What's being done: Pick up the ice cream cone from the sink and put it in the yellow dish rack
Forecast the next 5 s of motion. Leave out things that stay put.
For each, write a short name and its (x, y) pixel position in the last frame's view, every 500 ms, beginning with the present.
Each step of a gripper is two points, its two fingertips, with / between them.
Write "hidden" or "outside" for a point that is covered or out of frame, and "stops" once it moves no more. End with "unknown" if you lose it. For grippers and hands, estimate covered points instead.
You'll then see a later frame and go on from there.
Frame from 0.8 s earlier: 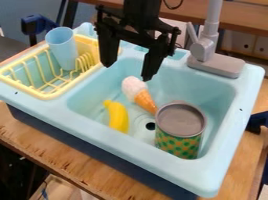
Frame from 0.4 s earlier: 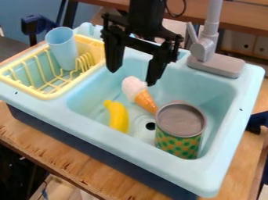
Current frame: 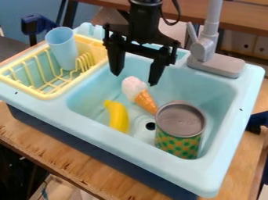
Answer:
toy ice cream cone: (139, 94) (140, 95) (140, 96) (141, 96) (143, 84) (110, 61) (78, 49) (48, 53) (33, 58) (40, 67) (46, 77)
black robot gripper: (116, 75)/(152, 85) (119, 84)/(153, 92) (122, 93)/(155, 98) (124, 100)/(155, 103) (127, 90)/(157, 90) (93, 70)/(127, 68) (60, 59)/(97, 57) (31, 62)/(66, 60) (17, 66)/(50, 65) (24, 76)/(55, 74) (32, 85)/(62, 83)

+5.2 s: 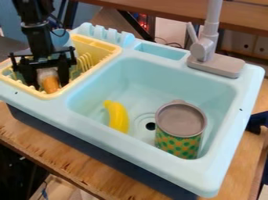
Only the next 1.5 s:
black robot gripper: (36, 89)/(65, 86) (41, 78)/(74, 78) (46, 67)/(83, 70) (50, 58)/(91, 64)

